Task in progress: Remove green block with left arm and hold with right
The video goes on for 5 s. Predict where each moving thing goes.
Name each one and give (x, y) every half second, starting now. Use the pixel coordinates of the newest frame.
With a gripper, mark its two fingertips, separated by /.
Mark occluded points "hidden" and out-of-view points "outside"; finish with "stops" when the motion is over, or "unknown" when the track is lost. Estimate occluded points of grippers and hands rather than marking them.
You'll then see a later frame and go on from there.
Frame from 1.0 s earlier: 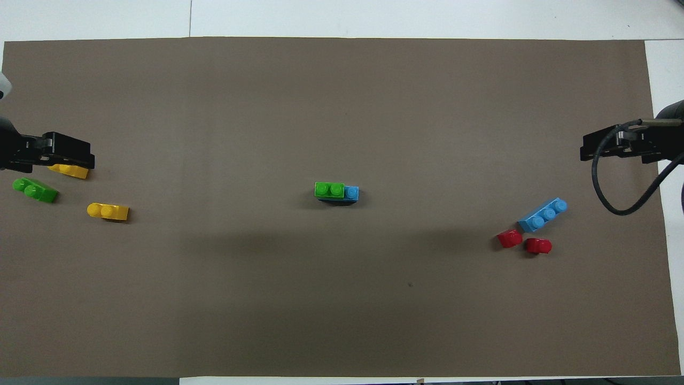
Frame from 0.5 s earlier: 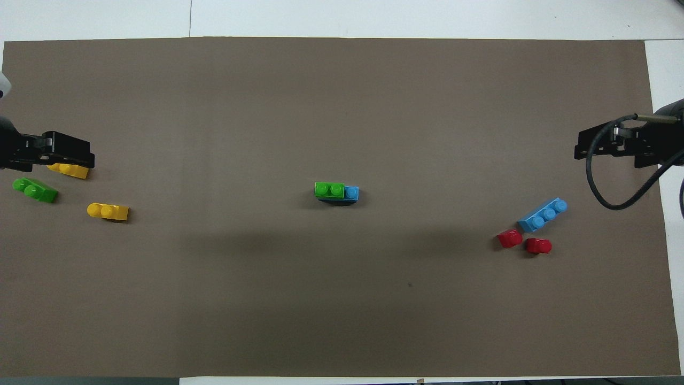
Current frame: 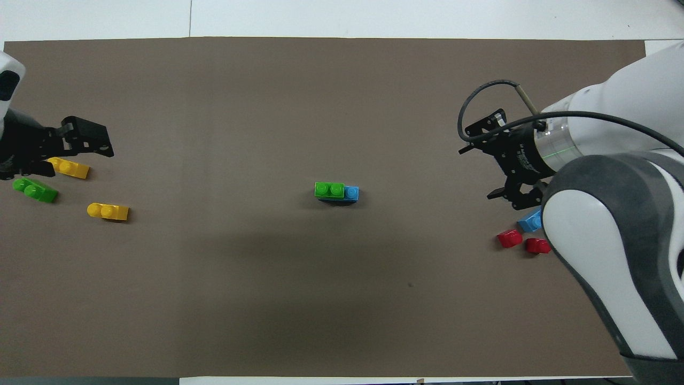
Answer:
green block: (330, 190) (330, 190) (330, 190) (330, 190) (330, 190) (328, 183) (328, 183) hidden hidden (279, 168) (231, 162)
long blue block: (338, 195) (338, 195) (338, 195) (338, 195) (338, 195) (336, 186) (336, 186) (336, 186) (336, 186) (346, 171) (404, 158)
robot's left gripper: (107, 149)/(52, 168) (200, 141)/(165, 181) (274, 145)/(264, 190) (300, 154)/(300, 196) (309, 164)/(312, 204) (316, 167)/(321, 206) (319, 166)/(324, 205) (321, 165)/(327, 204) (323, 172)/(324, 188) (314, 166)/(315, 181) (221, 155)/(218, 173)
robot's right gripper: (490, 192)/(464, 152) (425, 196)/(413, 157) (390, 193)/(384, 156) (360, 195)/(359, 159) (349, 203)/(349, 169) (347, 190)/(347, 176) (347, 190)/(347, 176) (347, 190)/(347, 176) (347, 190)/(347, 177) (345, 183)/(346, 170) (414, 159)/(412, 145)

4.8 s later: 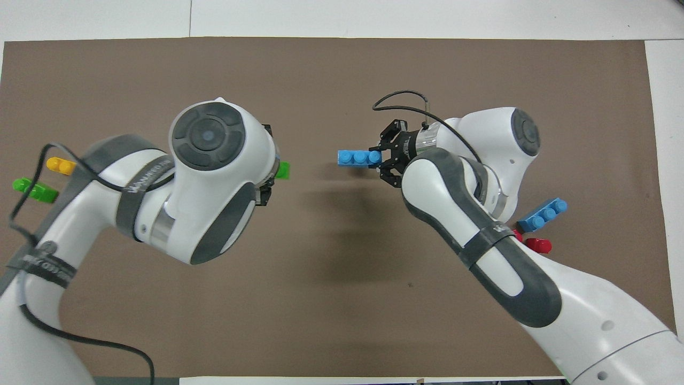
green block: (273, 168) (164, 154) (108, 136) (114, 135) stops
long blue block: (359, 158) (476, 158) (504, 173) (503, 180) stops
robot's left gripper: (264, 159)/(264, 176) (155, 142)/(150, 159) (106, 124)/(100, 139) (123, 123)/(117, 136) (117, 124)/(111, 136) (124, 115)/(110, 138) (124, 110)/(103, 140) (98, 108)/(60, 131) (69, 143)/(14, 158) (67, 176)/(8, 183) (73, 177)/(15, 182)
robot's right gripper: (374, 165)/(374, 151) (493, 163)/(491, 149) (517, 178)/(515, 164) (513, 186)/(510, 173) (520, 187)/(514, 158) (573, 176)/(544, 138) (647, 173)/(592, 156) (648, 163)/(591, 159) (649, 165)/(591, 162) (657, 164)/(598, 164) (657, 166)/(598, 168)

